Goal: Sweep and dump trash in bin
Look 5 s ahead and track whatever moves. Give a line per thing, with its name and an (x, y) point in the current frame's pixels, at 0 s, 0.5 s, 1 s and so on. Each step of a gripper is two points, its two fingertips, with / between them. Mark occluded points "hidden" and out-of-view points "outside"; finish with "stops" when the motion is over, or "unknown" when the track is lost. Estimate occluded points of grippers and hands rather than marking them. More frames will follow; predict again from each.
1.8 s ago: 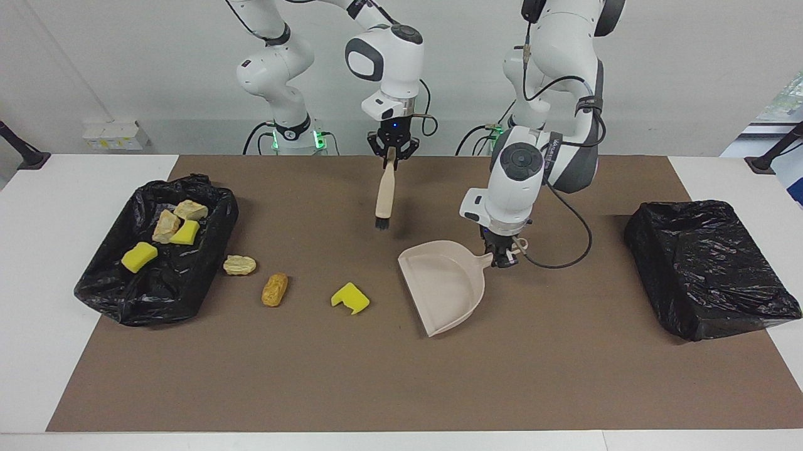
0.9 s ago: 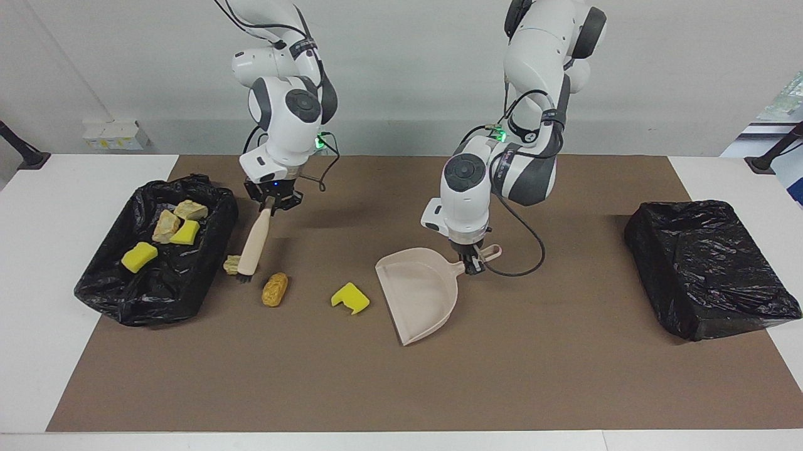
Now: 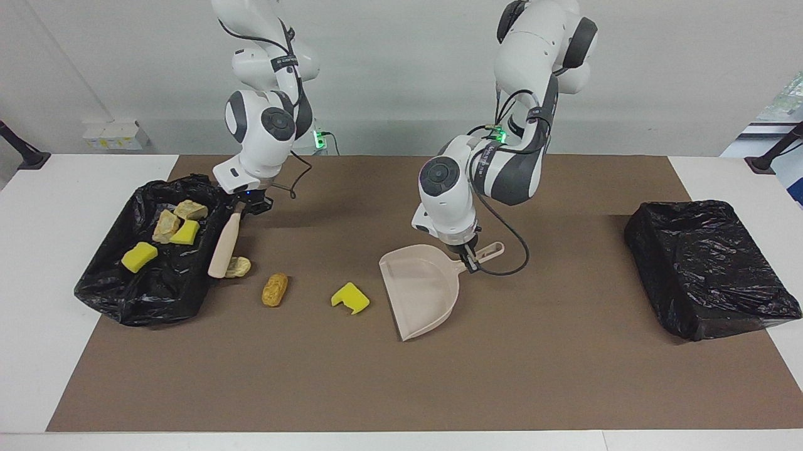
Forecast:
beige hand brush: (226, 242) (237, 249) (265, 264) (292, 278) (332, 279) (370, 263) (370, 253) (348, 262) (350, 294) (363, 302) (382, 272)
beige dustpan: (424, 287) (424, 288) (424, 287) (423, 275) (424, 269) (425, 269) (425, 269) (426, 270) (430, 272) stops
yellow and green sponge: (350, 298) (350, 298) (350, 298) (352, 298) (371, 293) (406, 285) (425, 282) (427, 282) (433, 284) (437, 284) (441, 282)
orange-brown bread piece: (275, 289) (275, 290) (284, 296) (315, 315) (358, 324) (367, 325) (371, 326) (372, 326) (373, 328) (385, 322) (409, 295)
pale yellow food scrap: (236, 266) (242, 269) (273, 283) (302, 298) (347, 293) (386, 272) (410, 259) (416, 257) (419, 259) stops
robot's left gripper: (467, 259)/(472, 269) (467, 261)/(472, 270) (467, 260)/(472, 269) (466, 248)/(470, 258) (467, 243)/(471, 253) (468, 244)/(473, 254) (469, 247)/(473, 256) (469, 248)/(473, 257) (474, 246)/(479, 255) stops
robot's right gripper: (232, 213)/(241, 217) (242, 220)/(251, 223) (271, 233)/(280, 235) (297, 250)/(306, 251) (321, 250)/(331, 248) (351, 239)/(359, 236) (350, 220)/(358, 216) (326, 235)/(336, 231) (326, 269)/(335, 265) (339, 277)/(348, 273) (353, 255)/(360, 249)

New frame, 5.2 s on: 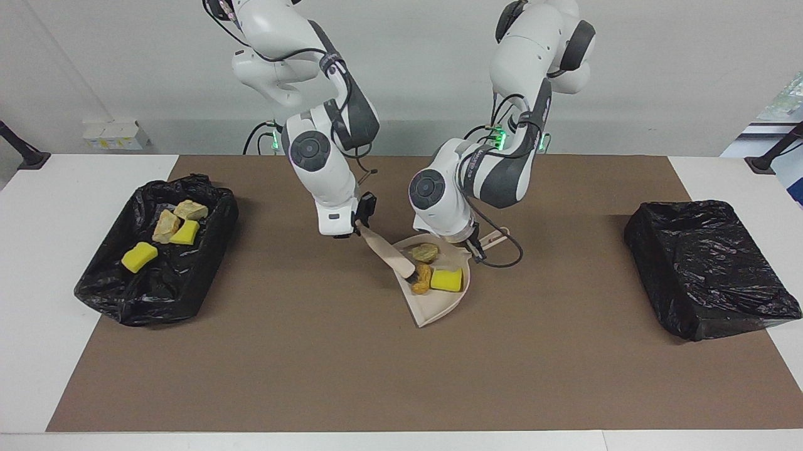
beige hand brush: (388, 253) (364, 246) (336, 250) (361, 242) (390, 223) (422, 199) (428, 190) stops
beige dustpan: (433, 276) (434, 277) (464, 263) (534, 252) (641, 239) (731, 225) (753, 226) (761, 226) (771, 214) (778, 200) (750, 208)
yellow and green sponge: (445, 279) (447, 283) (474, 273) (547, 264) (659, 250) (752, 234) (774, 234) (781, 231) (751, 233) (679, 248) (681, 253)
orange-brown bread piece: (422, 278) (422, 284) (449, 267) (519, 256) (629, 241) (717, 226) (735, 229) (741, 230) (722, 224) (664, 222) (661, 222)
pale yellow food scrap: (424, 252) (425, 255) (455, 241) (522, 230) (623, 218) (710, 206) (734, 204) (733, 203) (716, 205) (678, 217) (679, 215)
robot's left gripper: (474, 245)/(480, 254) (475, 248)/(481, 257) (509, 246)/(514, 256) (584, 235)/(590, 245) (692, 218)/(701, 229) (789, 204)/(800, 213) outside outside outside outside outside
robot's right gripper: (358, 236)/(365, 229) (341, 223)/(349, 216) (313, 224)/(321, 219) (349, 212)/(358, 210) (383, 195)/(392, 194) (415, 175)/(424, 175) (420, 171)/(428, 171) (415, 171)/(430, 170) (395, 176)/(426, 175) (347, 195)/(382, 190) (283, 211)/(321, 203)

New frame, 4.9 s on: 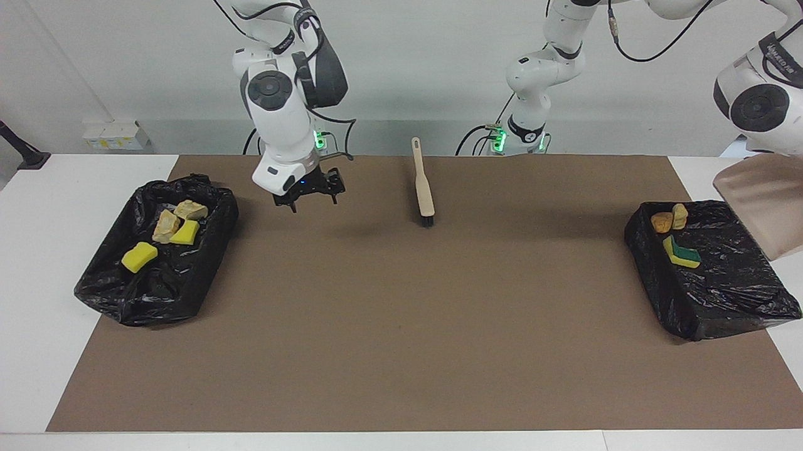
beige dustpan: (769, 203) (671, 229) (563, 252) (488, 269) (456, 288) (438, 307) stops
robot's left gripper: outside (728, 198)/(735, 209) (609, 220)/(616, 230) (513, 222)/(524, 228) (458, 240)/(470, 242) (437, 260)/(448, 261) (428, 258)/(456, 260) (479, 257)/(517, 256) (537, 245)/(576, 245) (582, 204)/(622, 209) (617, 166)/(661, 171)
robot's right gripper: (297, 210)/(334, 202) (240, 214)/(280, 209) (192, 205)/(234, 204) (169, 182)/(212, 182) (167, 151)/(211, 152) (174, 153)/(218, 155) (176, 162)/(220, 165) (184, 164)/(227, 167) stops

